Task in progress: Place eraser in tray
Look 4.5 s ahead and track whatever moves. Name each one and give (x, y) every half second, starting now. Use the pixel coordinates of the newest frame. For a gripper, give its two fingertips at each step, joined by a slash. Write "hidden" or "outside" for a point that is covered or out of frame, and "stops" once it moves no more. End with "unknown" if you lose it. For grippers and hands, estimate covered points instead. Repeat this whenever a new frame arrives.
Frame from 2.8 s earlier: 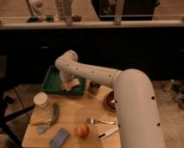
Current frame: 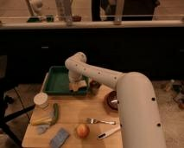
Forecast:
wooden-backed board eraser: (78, 86) (78, 86) (78, 86) (77, 84) (75, 83) (75, 83) (75, 82) (76, 82) (76, 83) (74, 85)
robot's right gripper: (73, 88)/(72, 86) (73, 88)/(73, 86) (73, 87)/(73, 86) (72, 86)/(71, 85) (70, 84)/(69, 84) (70, 83)/(69, 82) (70, 82)/(70, 82) (71, 86)/(70, 78) (72, 89)/(70, 74) (71, 89)/(69, 74)

